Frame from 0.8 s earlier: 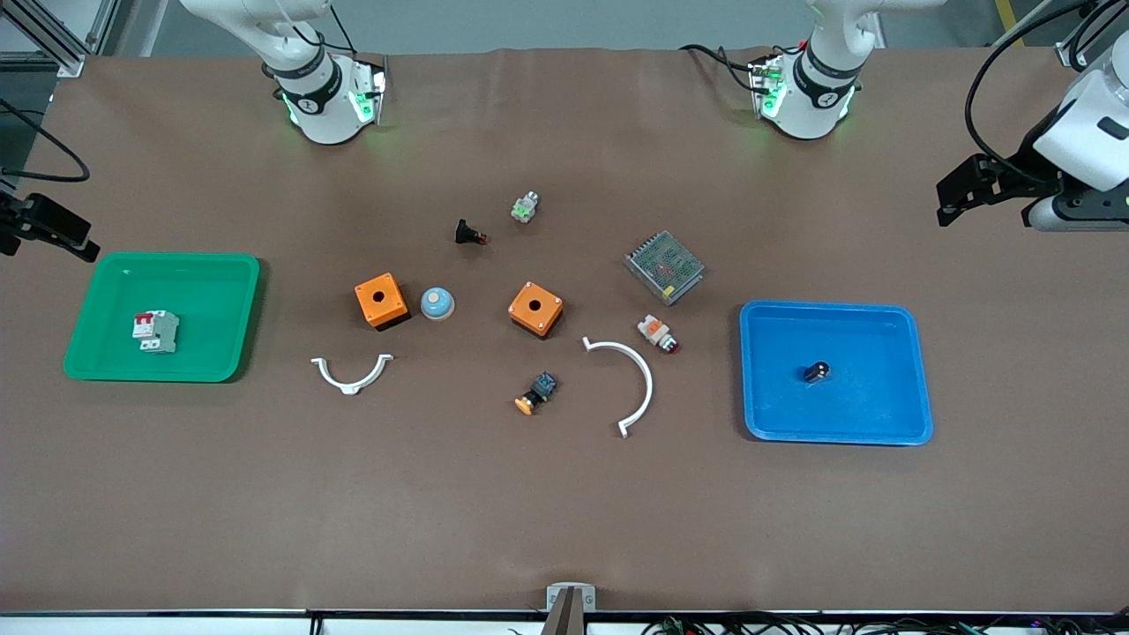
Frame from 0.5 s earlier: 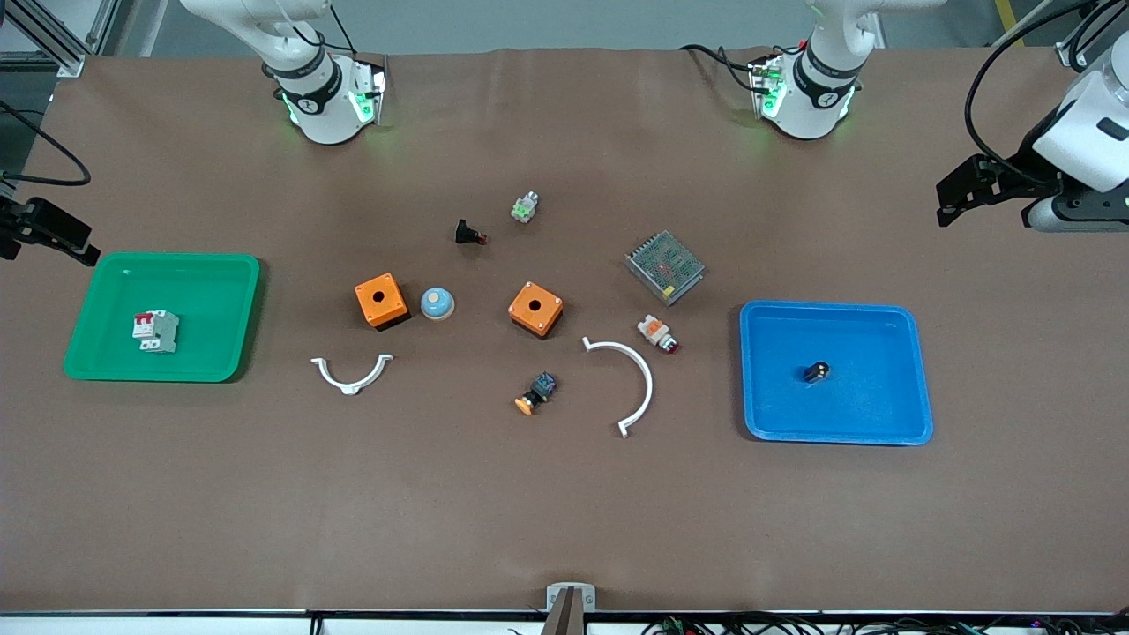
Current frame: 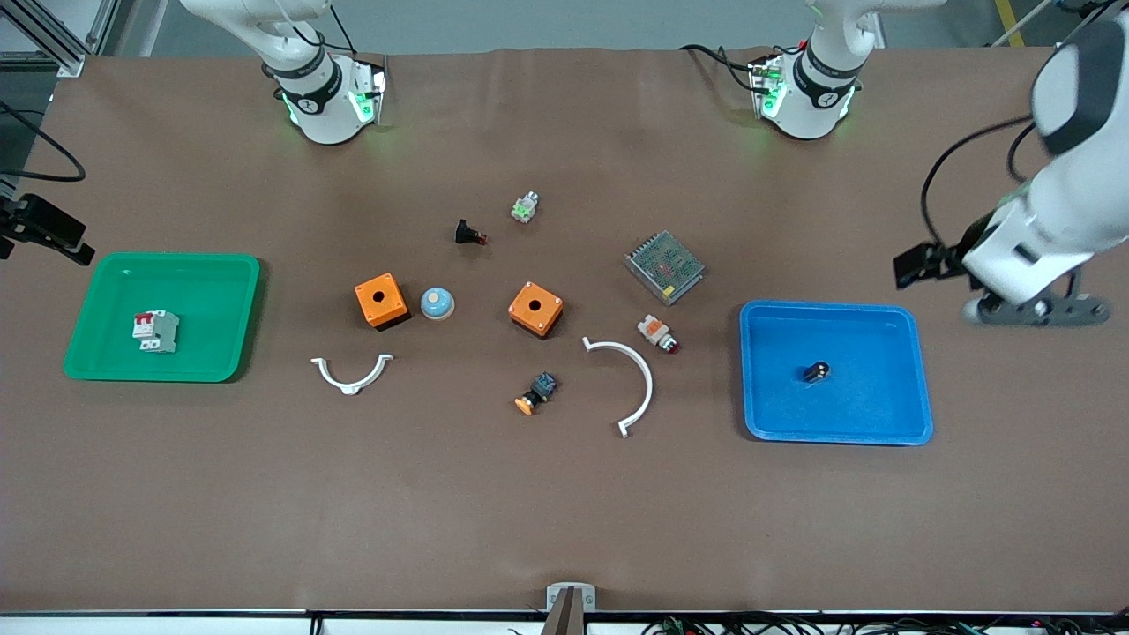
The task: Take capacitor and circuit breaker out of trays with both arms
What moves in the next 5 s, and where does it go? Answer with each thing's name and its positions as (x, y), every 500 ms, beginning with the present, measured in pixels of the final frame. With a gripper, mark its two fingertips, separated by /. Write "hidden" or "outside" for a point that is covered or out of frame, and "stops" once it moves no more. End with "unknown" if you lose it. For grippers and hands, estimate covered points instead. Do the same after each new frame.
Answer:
small black capacitor: (817, 372) (817, 372) (817, 372) (817, 372) (790, 354) (739, 322) (622, 274) (584, 275) (577, 277) (577, 296) (590, 286)
white and red circuit breaker: (155, 330) (155, 330) (155, 330) (155, 330) (155, 330) (155, 330) (151, 330) (155, 304) (321, 295) (425, 307) (455, 307)
robot's left gripper: (901, 282)/(969, 283) (831, 348)/(883, 350) (805, 368)/(838, 369) (808, 375)/(824, 375) (816, 378)/(834, 379) (731, 328)/(749, 328) (633, 283)/(649, 278) (596, 285)/(611, 279) (586, 286)/(603, 279) (584, 310)/(624, 290) (632, 347)/(682, 324)
robot's right gripper: (14, 253)/(89, 259) (62, 282)/(131, 288) (45, 326)/(103, 327) (72, 326)/(121, 322) (118, 323)/(163, 319) (135, 326)/(161, 321) (134, 328)/(153, 324) (133, 298)/(158, 296) (315, 280)/(339, 282) (412, 291)/(433, 294) (447, 289)/(466, 293)

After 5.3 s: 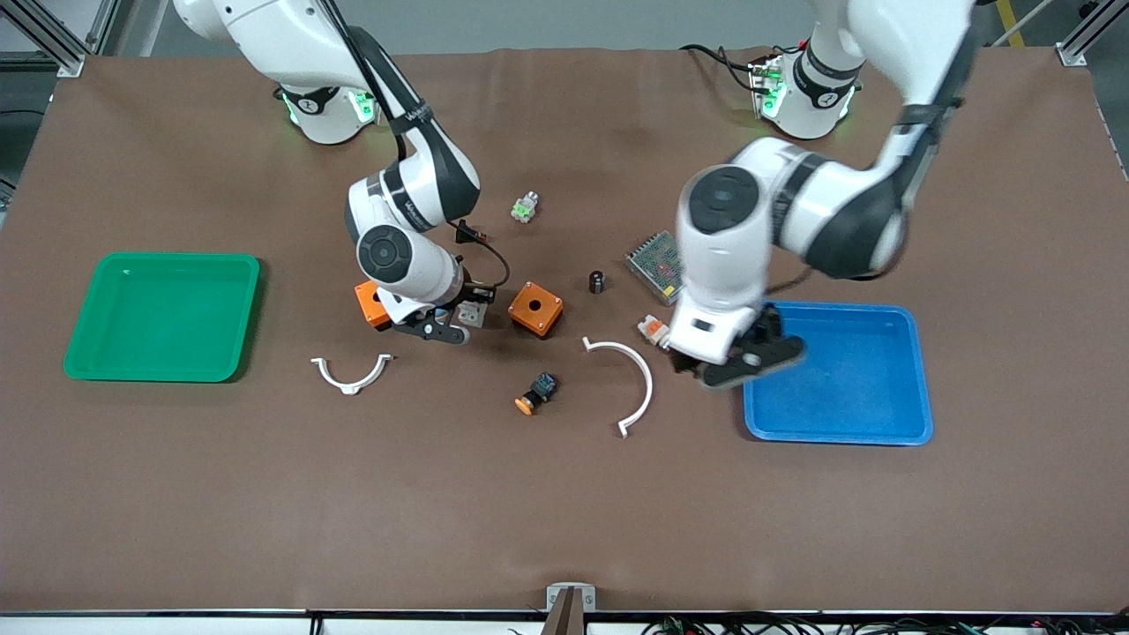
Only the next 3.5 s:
robot's left gripper: (695, 372)/(752, 352) (835, 375)/(902, 363) (911, 328)/(986, 327) (940, 263)/(1016, 266) (937, 227)/(1011, 232) (934, 215)/(1008, 219) (930, 213)/(1004, 214) (939, 206)/(1015, 205)
robot's right gripper: (463, 294)/(482, 298) (461, 295)/(483, 300) (363, 258)/(413, 271) (193, 253)/(248, 262) (85, 257)/(147, 257) (34, 263)/(105, 262) (47, 274)/(118, 273) (35, 273)/(110, 272)

